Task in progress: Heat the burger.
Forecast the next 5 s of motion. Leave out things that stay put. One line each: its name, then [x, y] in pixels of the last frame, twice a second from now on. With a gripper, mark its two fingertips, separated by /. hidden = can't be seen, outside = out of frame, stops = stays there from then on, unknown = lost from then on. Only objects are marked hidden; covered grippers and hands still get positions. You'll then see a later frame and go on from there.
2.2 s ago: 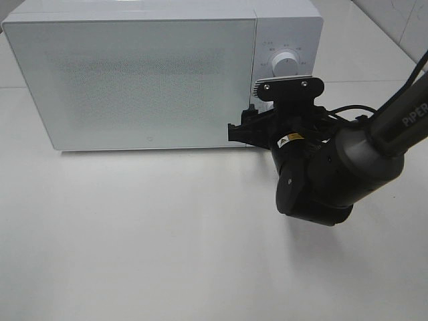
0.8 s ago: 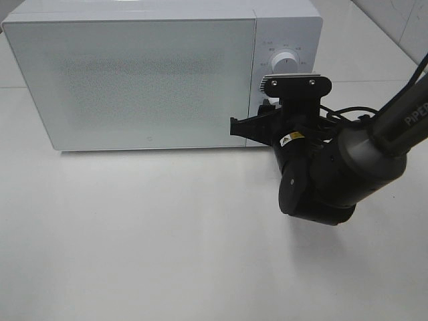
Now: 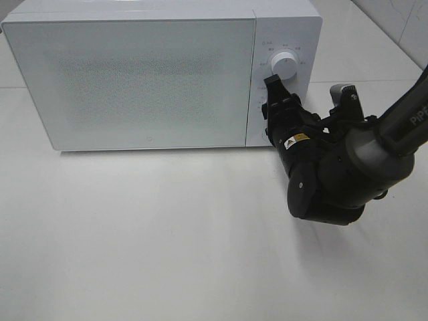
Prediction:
black robot gripper: [274, 98]/[283, 116] [280, 97]/[276, 117] [281, 98]/[275, 117] [281, 98]/[276, 117] [279, 96]/[273, 119] [275, 92]/[269, 122] [271, 89]/[265, 125] [252, 101]/[255, 118] [233, 113]/[244, 111] [221, 130]/[241, 112] [248, 165]/[274, 143]

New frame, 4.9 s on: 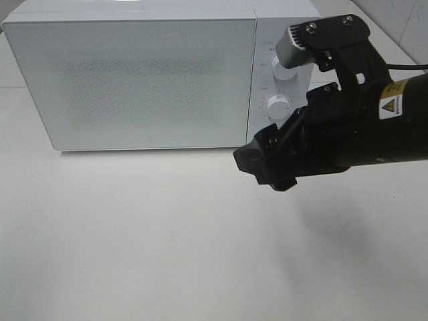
black robot gripper: [238, 158]/[262, 136] [289, 191]/[322, 169] [385, 168]/[398, 147] outside outside outside outside outside outside outside [395, 65]/[399, 56]

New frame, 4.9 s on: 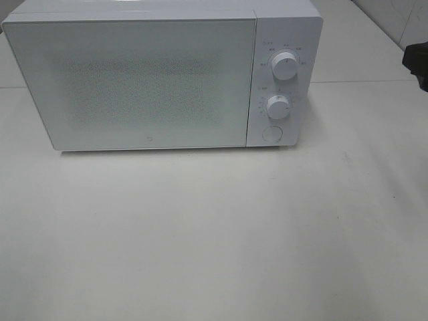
black robot gripper: [403, 60]/[408, 51] [360, 84]/[364, 76] [312, 122]/[316, 102] [274, 157]/[283, 133] [292, 157]/[297, 148] [296, 154]/[299, 158] [289, 146]/[292, 152] [281, 136]/[283, 142] [274, 131]/[275, 137] [271, 131]/[272, 136] [271, 131]/[271, 136]

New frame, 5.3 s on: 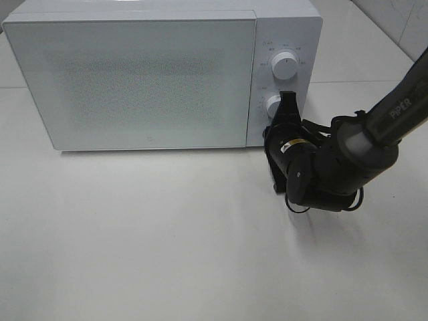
white microwave door: [139, 85] [120, 123] [84, 151] [81, 152] stops
black robot gripper: [270, 131]/[271, 136] [268, 131]/[269, 136] [270, 130]/[270, 136] [274, 137]/[275, 141] [274, 142]/[277, 146] [275, 150]/[278, 151] [283, 146]/[287, 144] [288, 107]/[295, 129] [273, 85]/[292, 136] [240, 75]/[264, 136] [210, 74]/[236, 134]

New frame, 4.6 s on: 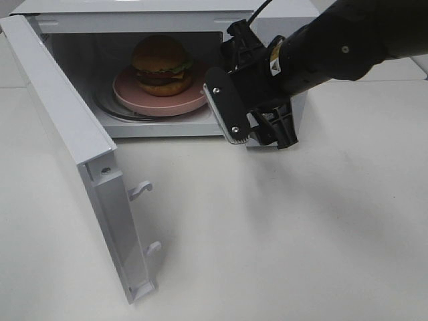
pink plate: [166, 87] [166, 87] [166, 87] [166, 87] [166, 87] [165, 87] [160, 84] [160, 85] [161, 85] [156, 91] [154, 96]
burger: [162, 66] [162, 66] [162, 66] [162, 66] [162, 66] [161, 66] [154, 62] [155, 62] [156, 62] [151, 68] [150, 73]
black robot gripper: [233, 74]/[257, 135] [204, 74]/[230, 134] [187, 75]/[209, 128] [179, 77]/[199, 128] [173, 78]/[191, 124] [165, 82]/[178, 123] [167, 97]/[171, 110] [168, 98]/[171, 110] [168, 99]/[171, 110] [166, 105]/[169, 116] [167, 111]/[170, 121]

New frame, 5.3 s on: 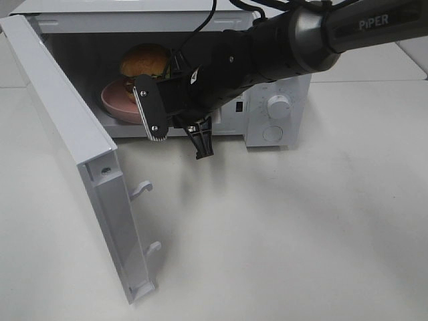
pink plate: [155, 98] [158, 112] [160, 125] [176, 137] [201, 149] [244, 161] [314, 175] [385, 182] [427, 189] [427, 201] hidden
burger: [151, 75] [153, 88] [154, 101] [170, 111] [196, 118] [239, 125] [308, 133] [381, 141] [427, 146] hidden hidden
black robot gripper: [169, 113]/[172, 124] [176, 128]/[179, 139] [183, 142]/[186, 154] [202, 157]/[205, 170] [228, 172]/[233, 187] [274, 189]/[281, 206] [350, 207]/[358, 229] [396, 219]/[404, 243] outside outside outside

